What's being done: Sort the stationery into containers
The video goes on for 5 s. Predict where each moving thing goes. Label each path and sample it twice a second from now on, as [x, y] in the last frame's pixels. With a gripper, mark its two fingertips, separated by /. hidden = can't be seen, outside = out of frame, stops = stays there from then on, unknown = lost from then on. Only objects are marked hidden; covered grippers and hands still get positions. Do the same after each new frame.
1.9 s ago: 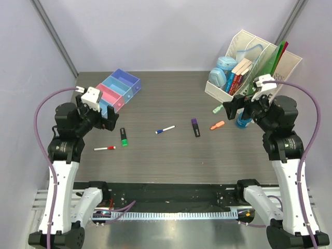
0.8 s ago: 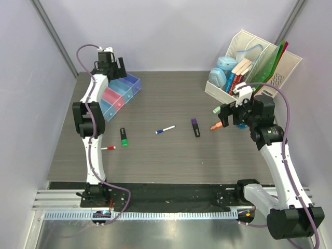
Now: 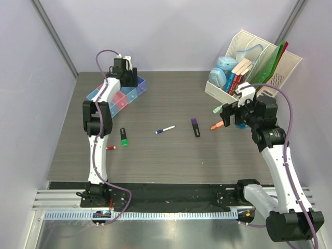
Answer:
blue, pink and purple compartment tray: [117, 95] [133, 98] [148, 101] [158, 100] stops
black highlighter with purple cap: [196, 128] [196, 128] [196, 128] [196, 128] [196, 128] [196, 128] [196, 128] [196, 128] [197, 128] [190, 109] [183, 99]
robot's left gripper: [128, 84]/[138, 84] [146, 97]/[155, 100] [160, 101]/[169, 106] [173, 100]/[182, 105] [170, 94]/[181, 101] [148, 98]/[160, 109] [121, 117]/[134, 126] [120, 118]/[133, 127] [114, 123]/[127, 131] [113, 123]/[125, 133] [114, 118]/[123, 133]
robot's right gripper: [221, 113]/[240, 105] [221, 113]/[240, 106] [221, 115]/[240, 107] [221, 115]/[239, 108] [219, 118]/[236, 110] [213, 125]/[227, 115] [195, 125]/[208, 119] [190, 127]/[200, 123] [193, 125]/[197, 124] [188, 105]/[192, 104] [178, 98]/[182, 97]

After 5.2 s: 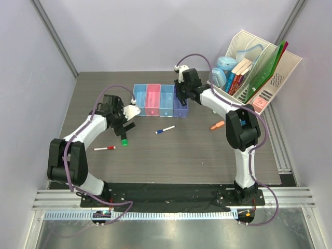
robot's left gripper: [115, 116]/[123, 130] [115, 119]/[122, 135] [115, 121]/[126, 132] [119, 128]/[130, 136] [124, 134]/[127, 136] [126, 135]/[128, 137] [141, 117]/[143, 120] [148, 118]/[149, 121] [154, 121]/[155, 124] [154, 127]/[154, 131] [157, 127]/[157, 130]
robot's right gripper: [177, 95]/[181, 94] [175, 93]/[184, 90] [177, 94]/[188, 89] [180, 91]/[192, 86] [182, 85]/[195, 79] [179, 95]/[192, 87] [178, 97]/[185, 94] [166, 108]/[170, 107] [161, 116]/[165, 116] [164, 118]/[167, 116] [165, 128]/[167, 126]

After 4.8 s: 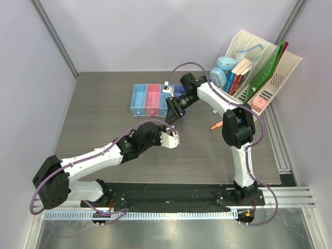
black highlighter with green cap: hidden hidden hidden hidden [167, 107] hidden hidden hidden hidden [177, 103] [177, 103]
robot's left gripper: [156, 127]/[156, 130] [158, 127]/[158, 131] [158, 129]/[158, 132] [155, 119]/[157, 137] [135, 112]/[143, 128] [120, 118]/[132, 131] [111, 119]/[126, 130] [109, 125]/[124, 136] [107, 125]/[123, 135] [103, 125]/[120, 134] [103, 126]/[119, 136]
robot's right gripper: [165, 125]/[168, 124] [164, 129]/[167, 128] [163, 132]/[164, 131] [164, 132]/[165, 132] [170, 112]/[172, 111] [187, 93]/[189, 92] [188, 99]/[190, 98] [184, 98]/[186, 97] [179, 102]/[186, 98] [189, 106]/[197, 97] [221, 123]/[224, 112]

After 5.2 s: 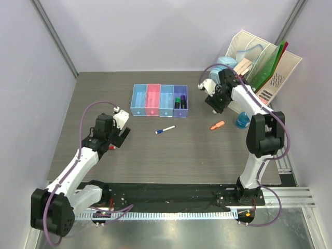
pale green mini highlighter: [218, 109] [218, 109] [218, 109] [218, 109] [217, 108] [216, 108] [215, 107] [207, 108] [203, 107] hidden hidden
robot's left gripper: [103, 128]/[119, 137] [103, 130]/[119, 140] [103, 132]/[119, 142] [104, 134]/[119, 144] [104, 135]/[120, 145] [104, 135]/[120, 145] [104, 135]/[119, 145] [103, 135]/[119, 145] [101, 136]/[117, 145] [98, 136]/[114, 145] [96, 137]/[113, 146]
robot's right gripper: [217, 112]/[222, 104] [205, 106]/[215, 105] [213, 108]/[223, 109] [212, 107]/[223, 108] [212, 109]/[222, 110] [214, 109]/[220, 110] [213, 109]/[217, 110] [200, 115]/[204, 115] [199, 103]/[204, 102] [177, 90]/[182, 89] [166, 100]/[170, 99]

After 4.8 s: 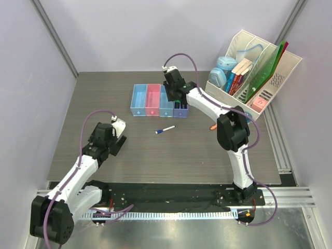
orange mini highlighter: [217, 125] [217, 125] [217, 125] [217, 125] [217, 125] [218, 126] [208, 113] [188, 88] [166, 90] [166, 93] [166, 97]
robot's left gripper: [97, 137]/[113, 146] [96, 137]/[112, 146] [95, 137]/[112, 145] [94, 138]/[111, 146] [93, 139]/[110, 147] [93, 140]/[109, 148] [92, 137]/[108, 146] [93, 136]/[108, 146] [95, 139]/[108, 153] [95, 140]/[107, 154] [97, 141]/[107, 156]
robot's right gripper: [170, 97]/[174, 96] [163, 101]/[169, 99] [170, 109]/[179, 100] [213, 127]/[216, 115] [218, 132]/[219, 121] [218, 131]/[219, 125] [216, 129]/[217, 128] [186, 90]/[188, 89] [162, 93]/[163, 93] [164, 94]/[166, 94] [163, 96]/[168, 95]

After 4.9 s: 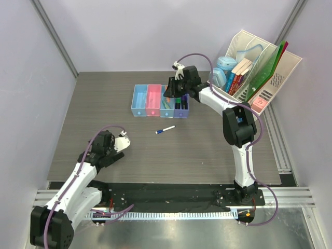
orange mini highlighter: [167, 95] [163, 103] hidden [163, 103] [163, 103] [163, 103] hidden hidden hidden hidden hidden
white marker with red cap: hidden hidden hidden [105, 148] [105, 148] [105, 148] hidden [105, 146] [105, 146] [105, 144] [106, 141]
robot's left gripper: [97, 142]/[107, 157] [96, 141]/[105, 156] [96, 143]/[105, 158] [103, 138]/[110, 153] [106, 135]/[110, 148] [110, 147]/[110, 148] [109, 150]/[109, 150] [101, 142]/[107, 151] [102, 141]/[106, 151] [105, 137]/[106, 147] [107, 142]/[107, 142]
robot's right gripper: [164, 95]/[168, 95] [164, 101]/[170, 98] [173, 124]/[175, 115] [181, 128]/[181, 120] [182, 131]/[182, 123] [177, 130]/[177, 121] [168, 133]/[167, 122] [165, 135]/[163, 124] [164, 135]/[163, 125] [164, 135]/[163, 125] [162, 131]/[162, 131]

